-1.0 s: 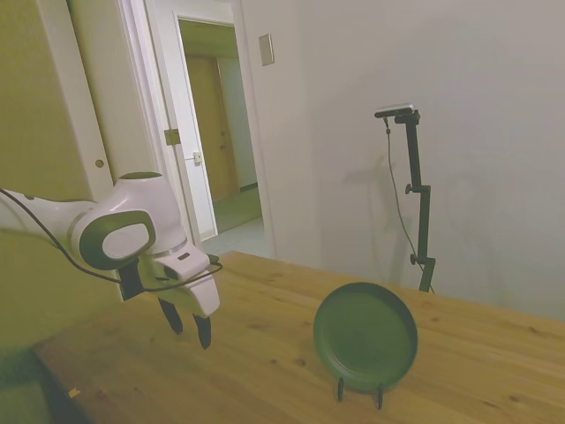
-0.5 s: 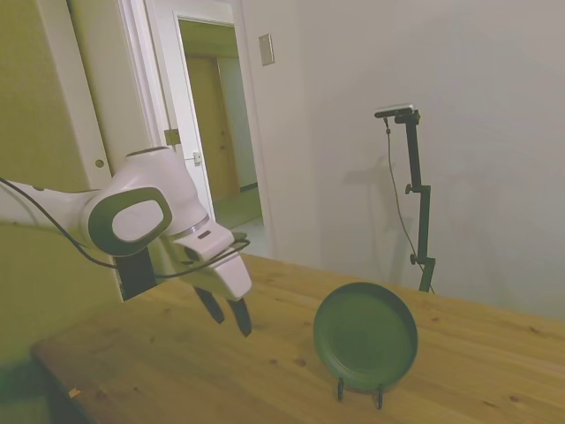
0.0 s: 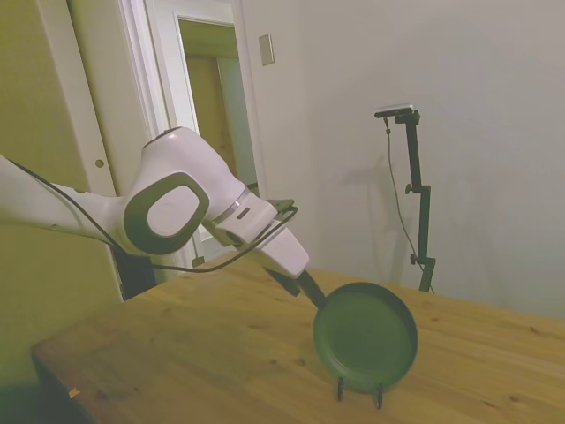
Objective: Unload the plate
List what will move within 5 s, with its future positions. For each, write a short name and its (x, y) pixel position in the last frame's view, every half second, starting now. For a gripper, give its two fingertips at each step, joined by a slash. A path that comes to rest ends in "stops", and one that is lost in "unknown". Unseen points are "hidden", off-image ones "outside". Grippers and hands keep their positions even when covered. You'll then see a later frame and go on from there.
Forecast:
green plate: (365, 337) (365, 337) (365, 337) (365, 337) (365, 337) (365, 337) (365, 337) (365, 337) (374, 330) (375, 320) (343, 303)
black wire plate stand: (363, 359) (363, 359) (363, 359) (363, 359) (363, 359) (363, 359) (363, 359) (363, 359) (386, 365) (393, 366) (392, 366)
gripper: (323, 303)/(299, 291) (342, 294)/(319, 282) (344, 284)/(321, 274) (329, 295)/(307, 281) (342, 303)/(319, 287) (360, 301)/(336, 285) (358, 299)/(334, 284) (353, 295)/(339, 287) (352, 292)/(340, 285) (344, 284)/(344, 284) (311, 259)/(311, 259)

